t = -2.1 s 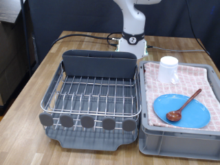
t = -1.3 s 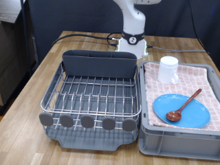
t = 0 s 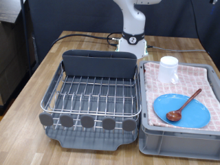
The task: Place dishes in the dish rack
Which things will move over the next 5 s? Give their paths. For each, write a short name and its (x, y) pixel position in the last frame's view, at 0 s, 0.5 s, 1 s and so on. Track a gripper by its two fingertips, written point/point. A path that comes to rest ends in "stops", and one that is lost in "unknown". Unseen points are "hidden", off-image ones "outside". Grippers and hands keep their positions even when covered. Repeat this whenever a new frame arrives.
gripper: outside/(208, 3) (185, 17)/(213, 23) (182, 47)/(209, 54) (180, 53)/(206, 60) (175, 63)/(200, 69) (176, 71)/(202, 76) (179, 84)/(205, 90) (179, 93)/(204, 101) (177, 99)/(201, 107) (179, 103)/(194, 108) (186, 104)/(189, 105)

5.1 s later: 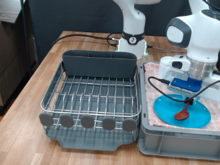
brown wooden spoon: (187, 106) (189, 91) (178, 79) (166, 66) (157, 54) (150, 48) (141, 39) (132, 34) (127, 36) (125, 40) (121, 45)
gripper: (187, 103)/(189, 104) (189, 90)/(192, 91) (187, 74)/(190, 75) (173, 67)/(175, 68) (161, 54)/(162, 55) (155, 51)/(156, 52) (146, 41)/(146, 43) (135, 35)/(135, 36) (130, 36)/(130, 38) (131, 38)/(131, 39) (125, 46)/(126, 47)

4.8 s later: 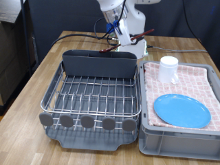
brown wooden spoon: (124, 42) (117, 50) (113, 53) (107, 60) stops
gripper: (129, 42)/(129, 43) (121, 49)/(121, 50) (117, 53)/(117, 54) (116, 52)/(116, 57) (121, 48)/(121, 59) (130, 38)/(129, 48) (139, 29)/(145, 39) (142, 32)/(153, 43) (154, 42)/(171, 51) (170, 44)/(191, 54) (170, 61)/(191, 70)

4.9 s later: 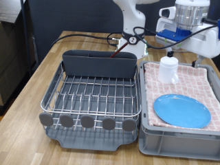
blue plate: (183, 111) (183, 111) (183, 111) (183, 111) (183, 111) (183, 111) (184, 111) (189, 112) (192, 112) (191, 111) (187, 107)
gripper: (171, 57)/(192, 66) (165, 75)/(185, 84) (165, 80)/(185, 89) (163, 86)/(182, 93) (162, 91)/(182, 97) (162, 93)/(181, 100) (162, 96)/(182, 101) (164, 97)/(179, 101) (170, 99)/(171, 99) (168, 98)/(169, 98) (166, 91)/(167, 92)

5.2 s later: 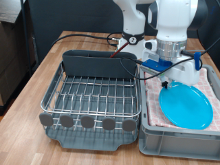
blue plate: (186, 106) (185, 95) (183, 84) (179, 74) (158, 67) (135, 57) (111, 53) (91, 53) (77, 54) (73, 61) (69, 67)
gripper: (166, 87)/(167, 88) (165, 73)/(166, 74) (165, 58)/(166, 58) (168, 51)/(168, 51) (148, 43)/(148, 43) (117, 33)/(117, 33) (102, 30)/(103, 30) (69, 27)/(70, 27) (64, 28)/(65, 29) (56, 33)/(57, 33) (55, 42)/(56, 43)

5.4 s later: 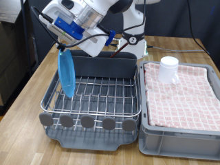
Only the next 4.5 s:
blue plate: (66, 73) (70, 77) (73, 80) (74, 83) (71, 86) stops
gripper: (59, 49)/(59, 50) (63, 55)/(63, 56) (66, 59)/(67, 59) (69, 61)/(70, 62) (67, 60)/(75, 65) (64, 58)/(87, 66) (63, 48)/(89, 54) (63, 38)/(90, 44) (89, 39)/(116, 40) (111, 37)/(137, 37)

